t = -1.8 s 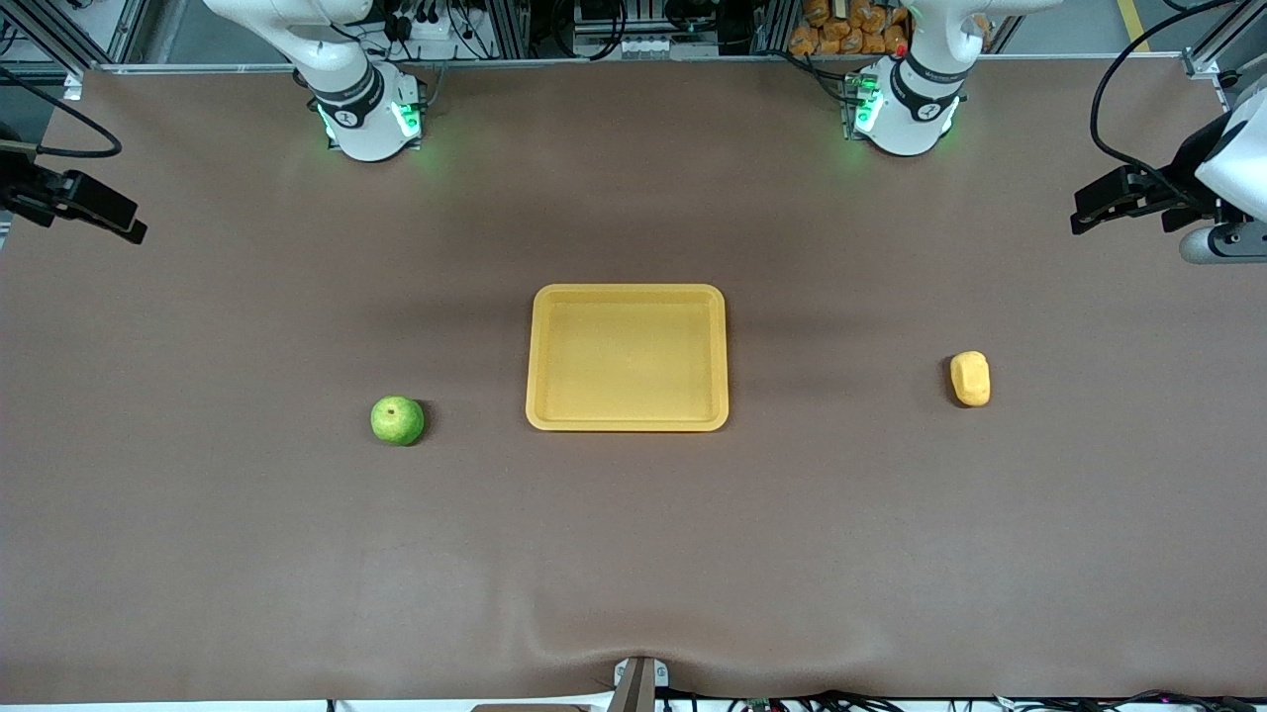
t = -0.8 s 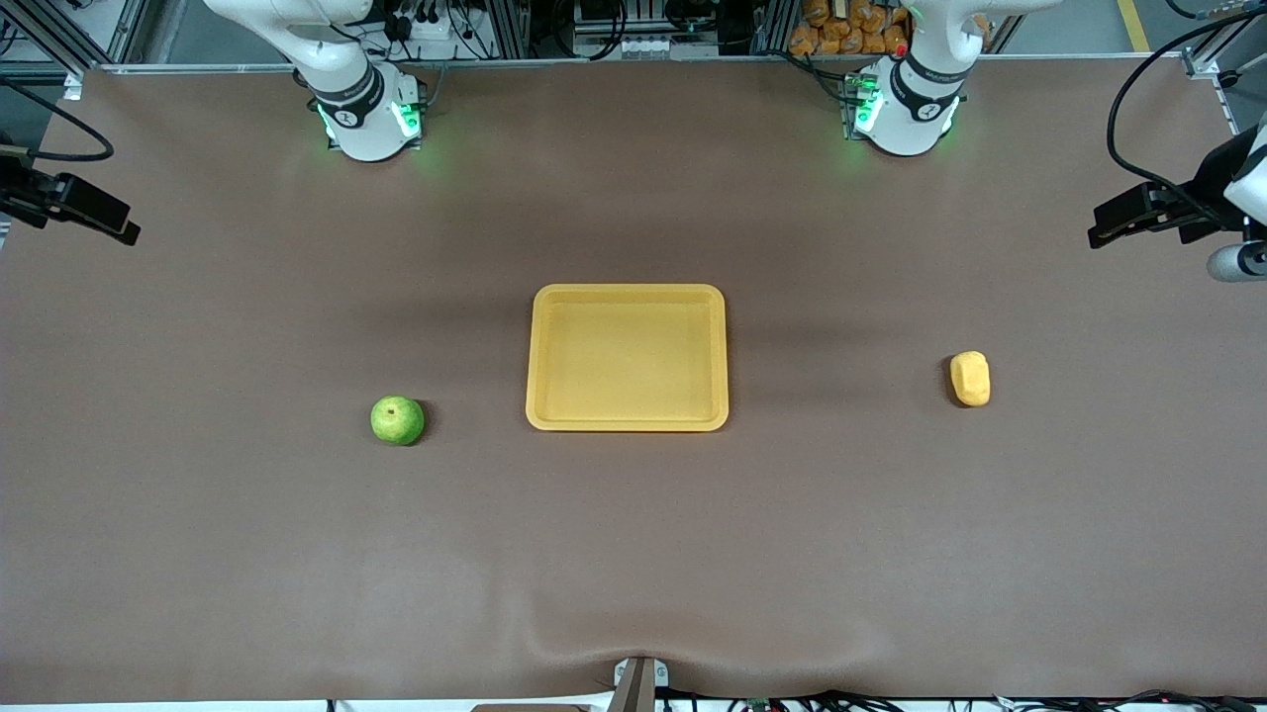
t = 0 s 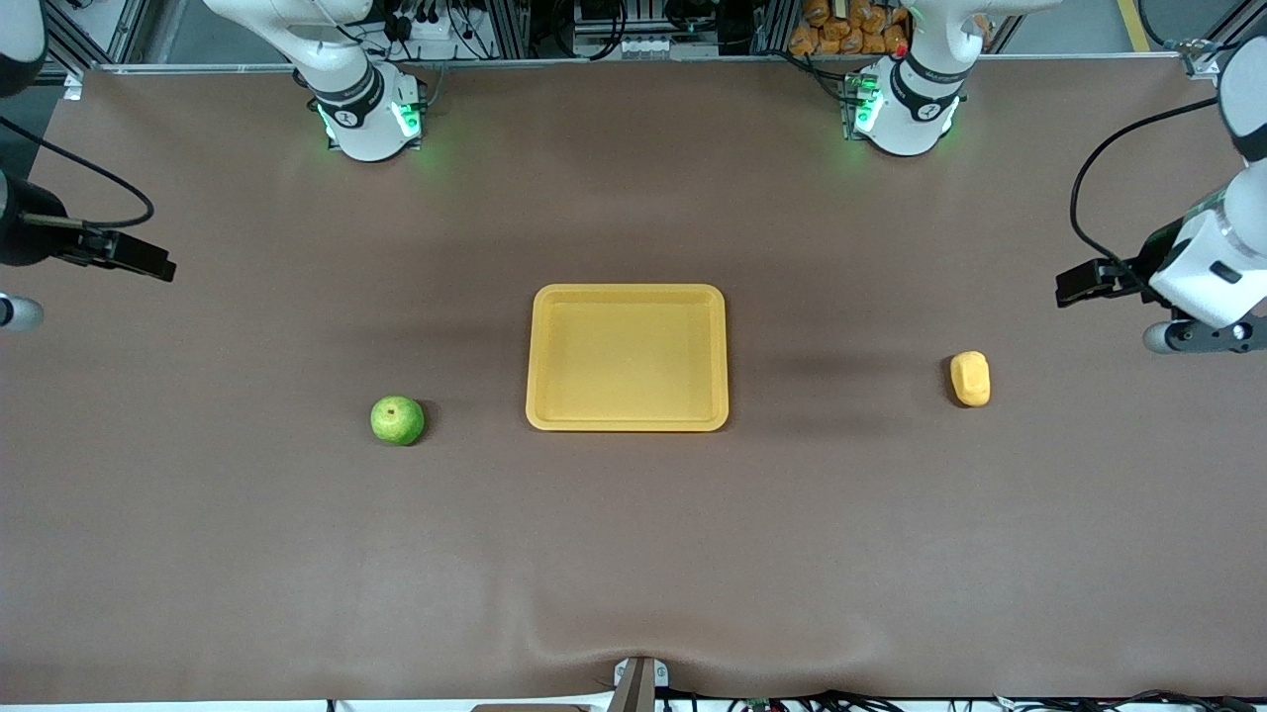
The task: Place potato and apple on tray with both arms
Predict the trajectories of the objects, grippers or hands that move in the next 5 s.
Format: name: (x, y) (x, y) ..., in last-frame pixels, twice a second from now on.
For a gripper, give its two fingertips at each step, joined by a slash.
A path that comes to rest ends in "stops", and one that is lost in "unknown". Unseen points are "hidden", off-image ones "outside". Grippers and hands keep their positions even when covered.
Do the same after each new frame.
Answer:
robot's left gripper: (1069, 305)/(1150, 300) (1050, 334)/(1122, 328) (1031, 351)/(1099, 347) (1010, 368)/(1073, 364) (993, 373)/(1052, 370) (972, 383)/(1028, 381) (956, 384)/(1010, 382) (950, 385)/(1000, 384) (957, 387)/(986, 386) (956, 389)/(985, 388) (941, 391)/(972, 396)
robot's right gripper: (92, 258)/(170, 272) (126, 288)/(199, 301) (158, 332)/(226, 344) (193, 357)/(257, 368) (250, 378)/(305, 388) (276, 389)/(327, 400) (309, 404)/(358, 415) (340, 411)/(387, 423) (360, 415)/(406, 428) (375, 418)/(417, 429) (372, 410)/(411, 420)

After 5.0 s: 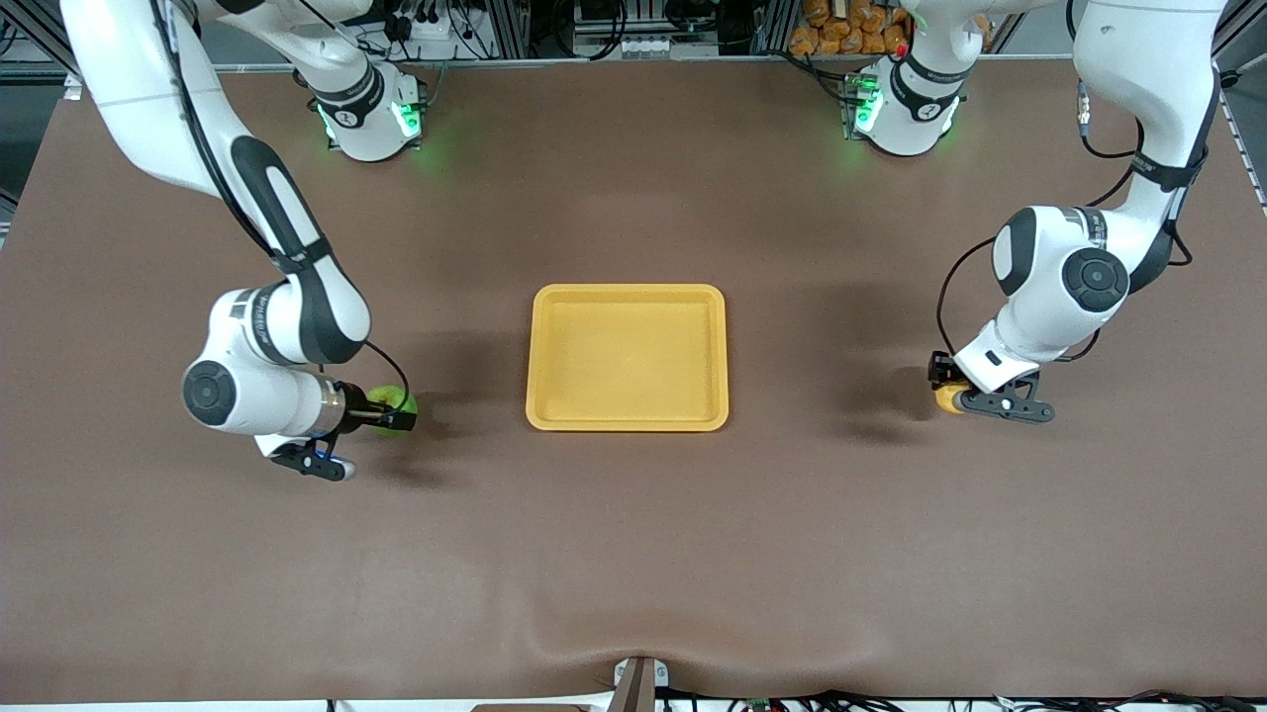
green apple: (390, 409) (365, 383) (383, 372) (433, 366) (489, 359) (535, 356) (560, 357) stops
yellow potato: (952, 386) (906, 386) (871, 386) (814, 380) hidden hidden hidden hidden hidden (685, 376) (685, 376)
robot's left gripper: (941, 391)/(972, 396) (894, 388)/(925, 397) (861, 388)/(894, 398) (799, 388)/(832, 396) (727, 393)/(759, 397) (682, 385)/(712, 386) (674, 382)/(703, 382) (674, 385)/(711, 385) (705, 402)/(763, 398) (805, 378)/(874, 364) (927, 328)/(1007, 314)
robot's right gripper: (372, 409)/(411, 420) (346, 381)/(389, 393) (363, 369)/(406, 384) (414, 362)/(456, 382) (468, 356)/(508, 378) (520, 349)/(557, 372) (543, 351)/(577, 375) (548, 351)/(581, 376) (543, 354)/(582, 384) (520, 351)/(563, 382) (485, 366)/(529, 402)

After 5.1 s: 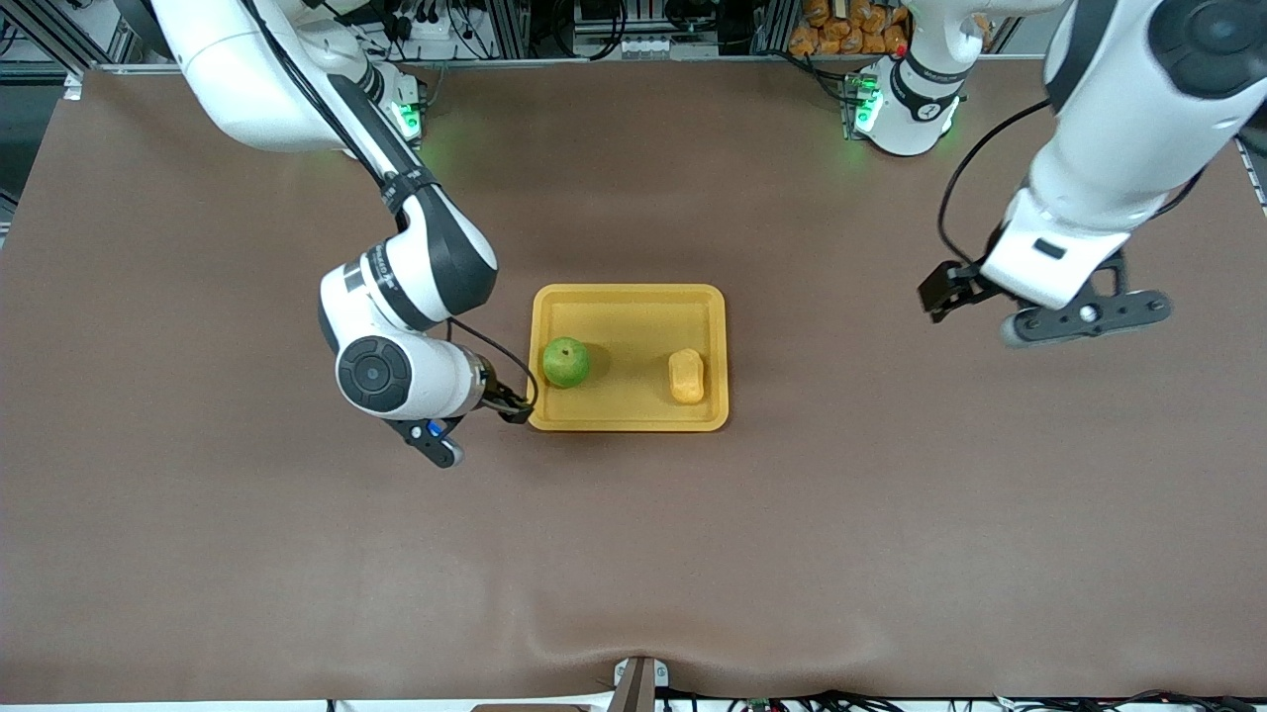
robot's left gripper: (943, 320)/(1024, 306) (1036, 265)/(1127, 257) (1066, 246)/(1160, 237) (1084, 226)/(1178, 217) (1069, 205)/(1160, 197) (1070, 201)/(1160, 194) (1069, 204)/(1158, 196) (1066, 204)/(1155, 197) stops
robot's right gripper: (477, 366)/(522, 402) (455, 367)/(505, 401) (423, 364)/(477, 398) (365, 360)/(428, 387) (276, 341)/(349, 356) (185, 326)/(266, 329) (123, 298)/(208, 298) (90, 276)/(179, 272) (41, 235)/(135, 230) (22, 229)/(114, 221) (22, 227)/(114, 219)

